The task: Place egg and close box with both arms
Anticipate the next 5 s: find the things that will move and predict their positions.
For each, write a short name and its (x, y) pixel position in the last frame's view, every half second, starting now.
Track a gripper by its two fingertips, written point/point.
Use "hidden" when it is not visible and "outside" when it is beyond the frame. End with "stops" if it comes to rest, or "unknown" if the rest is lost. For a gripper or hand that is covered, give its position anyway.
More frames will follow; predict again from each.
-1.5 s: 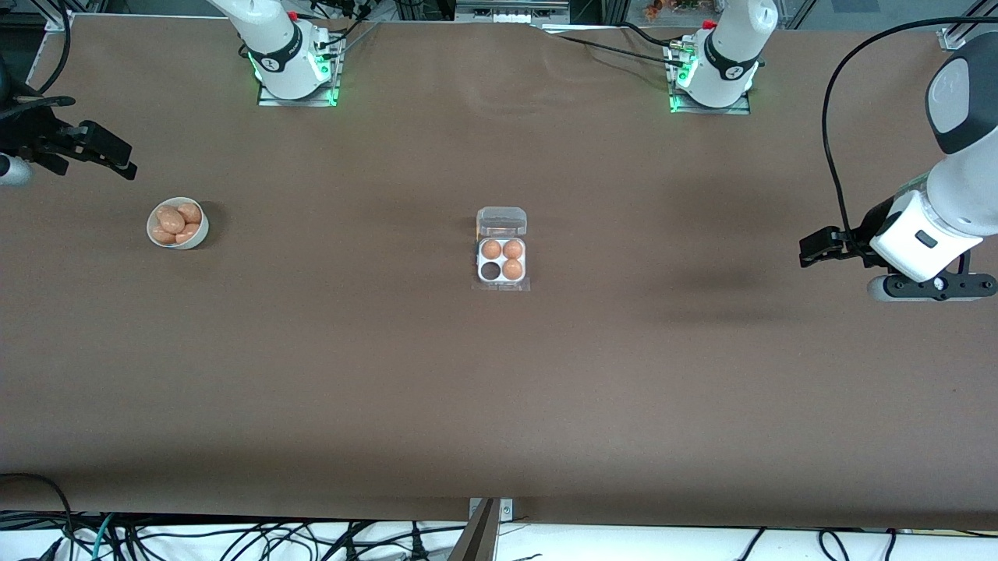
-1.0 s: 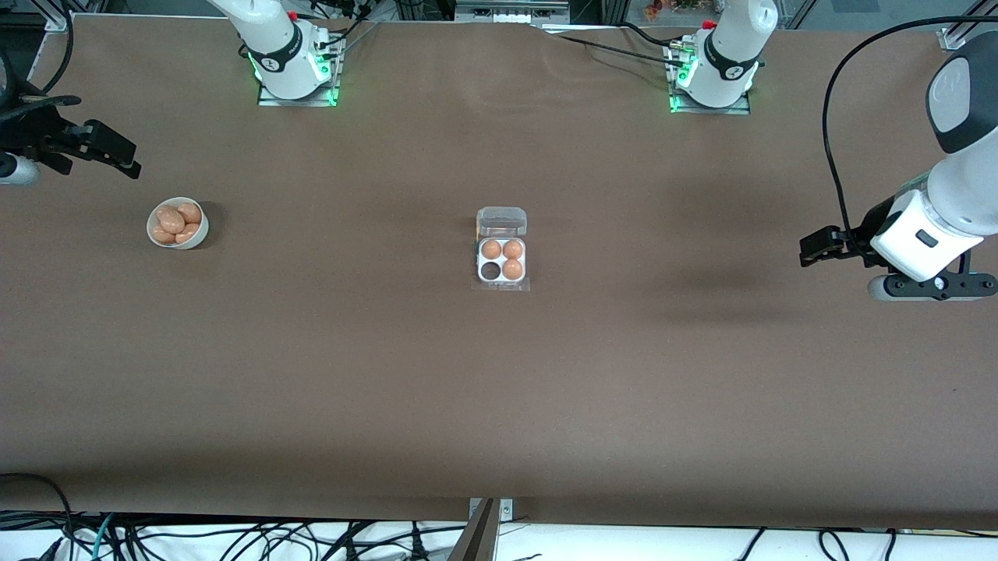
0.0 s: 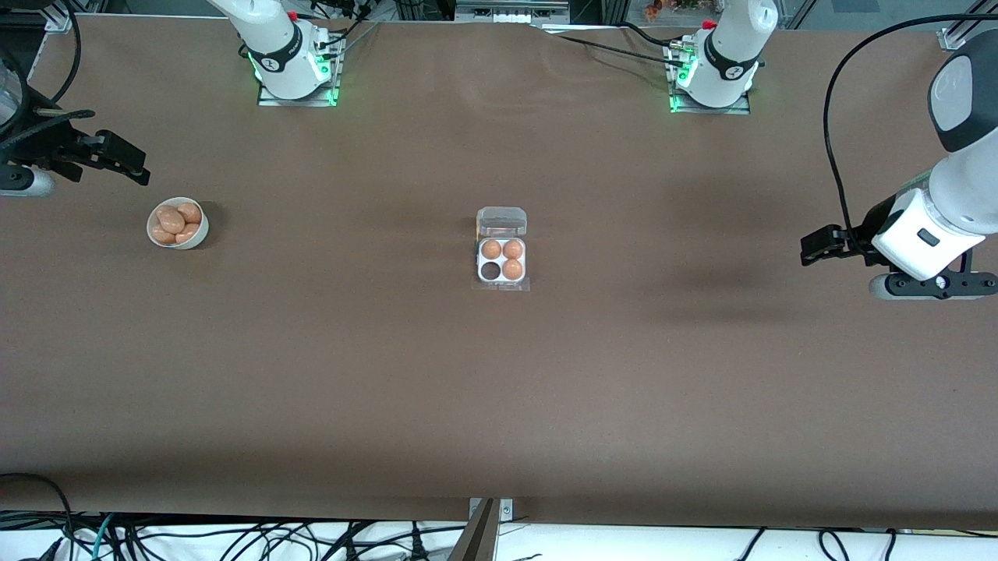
robot's right gripper: (82, 176)/(144, 180) (83, 176)/(144, 180) (83, 176)/(144, 180) (84, 177)/(146, 180) (126, 211)/(181, 211) (131, 246)/(182, 243) (120, 244)/(166, 233) (139, 231)/(181, 220) (144, 228)/(183, 217) (156, 228)/(182, 221) (162, 228)/(181, 222)

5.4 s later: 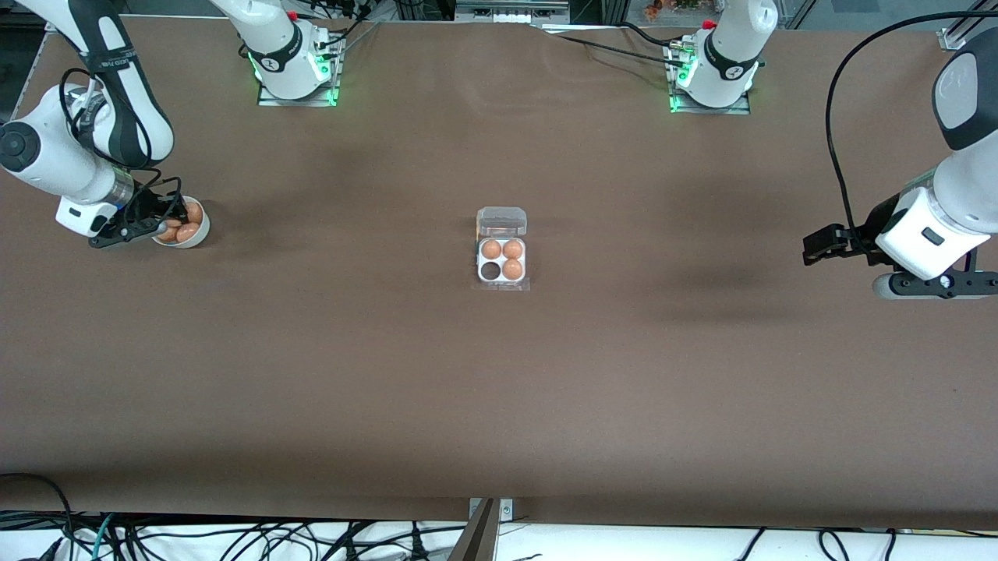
brown egg: (172, 221) (165, 229) (213, 259) (315, 285) (395, 297) (436, 285) (472, 278) (496, 270) stops
robot's right gripper: (164, 225)/(183, 220) (152, 233)/(172, 226) (204, 267)/(224, 257) (308, 294)/(326, 282) (397, 308)/(410, 292) (439, 296)/(445, 274) (475, 288)/(478, 267) (504, 277)/(507, 257) (500, 274)/(502, 254) (497, 280)/(501, 244) (462, 310)/(466, 267)

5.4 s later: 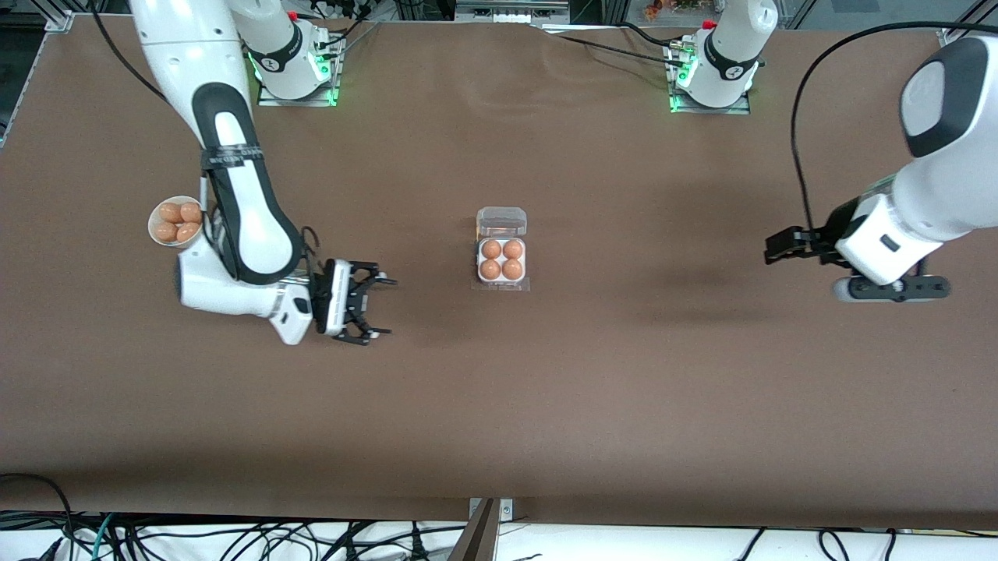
robot's left gripper: (768, 257)/(820, 257) (664, 227)/(686, 225) (581, 193)/(590, 193) (534, 175)/(542, 175) (517, 175)/(519, 174) (501, 184)/(503, 184) (499, 187)/(502, 187) (498, 197)/(498, 197) (496, 211)/(497, 211) (499, 225)/(499, 225) (514, 262)/(534, 260)
robot's right gripper: (390, 328)/(396, 284) (269, 307)/(293, 267) (195, 271)/(240, 251) (180, 213)/(237, 215) (95, 173)/(161, 183) (75, 178)/(139, 186) (79, 186)/(143, 192) (78, 187)/(141, 195) (84, 193)/(146, 201) stops

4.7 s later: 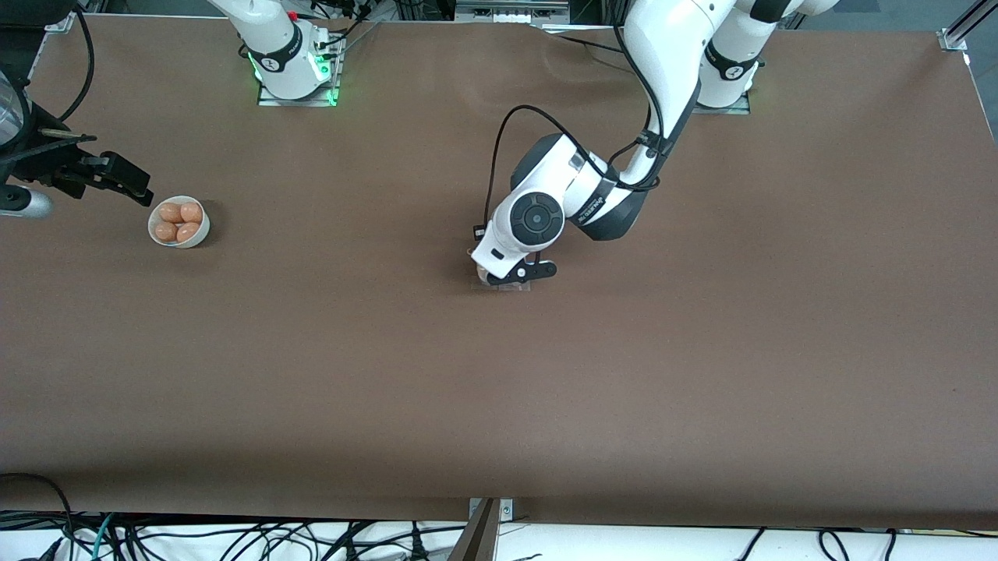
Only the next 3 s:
robot's left gripper: (501, 232)/(503, 232) (529, 280)/(561, 275) (634, 312)/(688, 299) (739, 306)/(800, 299) (840, 264)/(901, 264) (844, 247)/(903, 250) (849, 218)/(914, 221)

